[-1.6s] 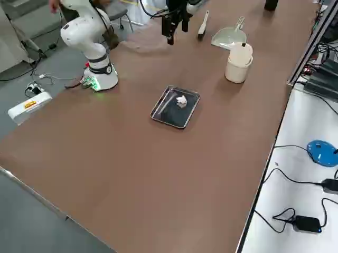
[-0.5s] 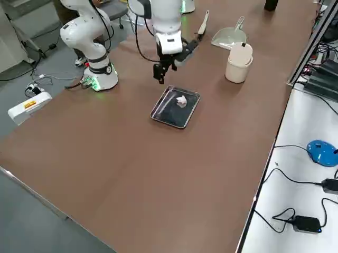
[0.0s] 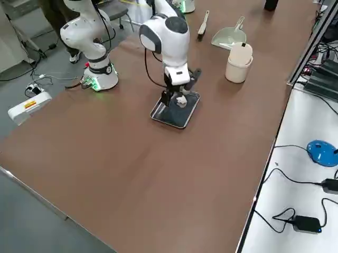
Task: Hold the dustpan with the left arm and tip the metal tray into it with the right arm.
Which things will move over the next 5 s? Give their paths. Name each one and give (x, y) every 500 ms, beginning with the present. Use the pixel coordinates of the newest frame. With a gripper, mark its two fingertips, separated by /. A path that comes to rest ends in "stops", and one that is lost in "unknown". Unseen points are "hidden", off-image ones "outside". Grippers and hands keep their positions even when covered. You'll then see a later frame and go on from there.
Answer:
metal tray: (175, 107) (175, 107) (175, 107) (175, 107) (175, 107) (176, 106) (177, 101) (178, 93) (179, 80) (182, 65) (184, 50)
crumpled white paper: (182, 101) (182, 101) (182, 101) (182, 101) (182, 101) (182, 100) (184, 94) hidden hidden hidden hidden
left gripper: (165, 106)/(176, 94) (165, 114)/(175, 102) (165, 122)/(173, 110) (165, 131)/(172, 118) (166, 128)/(170, 120) (167, 124)/(168, 121) (168, 116)/(169, 113) (170, 106)/(171, 103) (172, 92)/(174, 90) (175, 76)/(177, 73) (178, 59)/(180, 56)
right gripper: outside outside outside (235, 15)/(247, 17) (235, 20)/(246, 22) (235, 24)/(245, 26) (236, 23)/(245, 26) (238, 23)/(245, 25) (237, 23)/(243, 25) (235, 23)/(241, 25) (233, 24)/(238, 26)

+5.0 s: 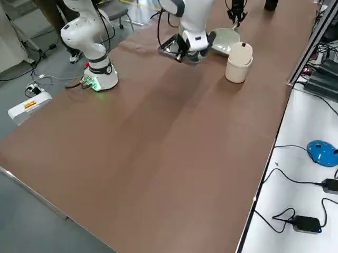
metal tray: (184, 50) (189, 37) (194, 29) (200, 29) (205, 29) (210, 27) (213, 24) (214, 23) (214, 23) (210, 26) (207, 28)
crumpled white paper: hidden hidden (204, 30) hidden hidden hidden hidden hidden hidden hidden (231, 28)
pale green dustpan: (224, 39) (220, 40) (217, 41) (215, 42) (212, 43) (211, 42) (210, 42) (211, 42) (213, 41) (222, 35) (230, 30)
left gripper: (178, 59)/(180, 56) (183, 43)/(185, 40) (189, 32)/(190, 29) (195, 28)/(196, 25) (202, 23)/(203, 21) (208, 18)/(208, 16) (212, 14)/(212, 11) (212, 11)/(212, 9) (212, 11)/(212, 9) (206, 20)/(206, 17) (200, 28)/(201, 25)
right gripper: (233, 24)/(238, 26) (229, 25)/(234, 27) (226, 26)/(231, 28) (224, 25)/(228, 27) (222, 25)/(226, 27) (221, 24)/(225, 27) (221, 24)/(225, 26) (222, 24)/(226, 26) (224, 23)/(229, 25) (232, 18)/(237, 20) (240, 14)/(245, 16)

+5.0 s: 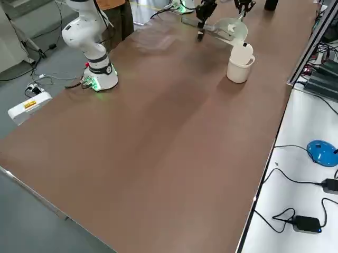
metal tray: (207, 28) (197, 50) (188, 70) (184, 83) (180, 96) (177, 106) stops
crumpled white paper: (231, 28) (246, 22) (259, 18) (260, 21) (261, 24) (262, 26) (260, 29) (258, 32) (257, 35) (255, 37) (254, 39)
pale green dustpan: (230, 30) (247, 24) (261, 19) (264, 21) (267, 23) (270, 26) (270, 27) (269, 28) (269, 29) stops
left gripper: (200, 28)/(201, 25) (189, 53)/(190, 51) (179, 77)/(181, 74) (174, 94)/(175, 91) (168, 110)/(170, 107) (164, 124)/(166, 120) (163, 126)/(168, 119) (162, 128)/(169, 117) (166, 113)/(174, 101) (173, 88)/(180, 75) (179, 62)/(187, 48)
right gripper: (240, 14)/(245, 16) (254, 7)/(259, 8) (266, 2)/(271, 3) (267, 3)/(272, 3) (269, 4)/(273, 4) (270, 5)/(275, 5) (270, 6)/(275, 5) stops

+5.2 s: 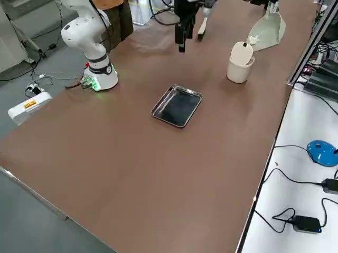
crumpled white paper: (253, 40) (253, 40) (252, 41) (252, 41) (253, 41) (253, 42) (252, 43) (250, 45) (249, 46) hidden hidden
left gripper: (182, 52)/(189, 38) (179, 46)/(189, 33) (176, 41)/(188, 29) (174, 36)/(187, 25) stops

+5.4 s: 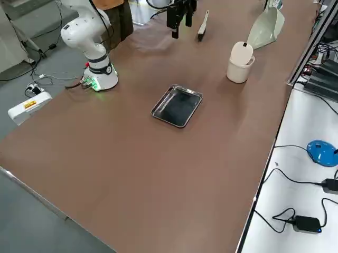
pale green dustpan: (266, 27) (260, 23) (255, 19) (249, 16) (241, 22) (233, 28) (226, 34) (224, 35) stops
right gripper: (270, 2)/(275, 2) outside outside outside outside outside (233, 18)/(238, 20) (233, 20)/(238, 22) (232, 21)/(237, 23) outside outside

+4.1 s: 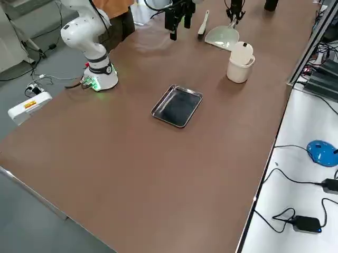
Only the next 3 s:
left gripper: (173, 40)/(187, 28) (174, 40)/(188, 28) (174, 40)/(188, 28) (175, 39)/(190, 27) (178, 38)/(192, 25) stops

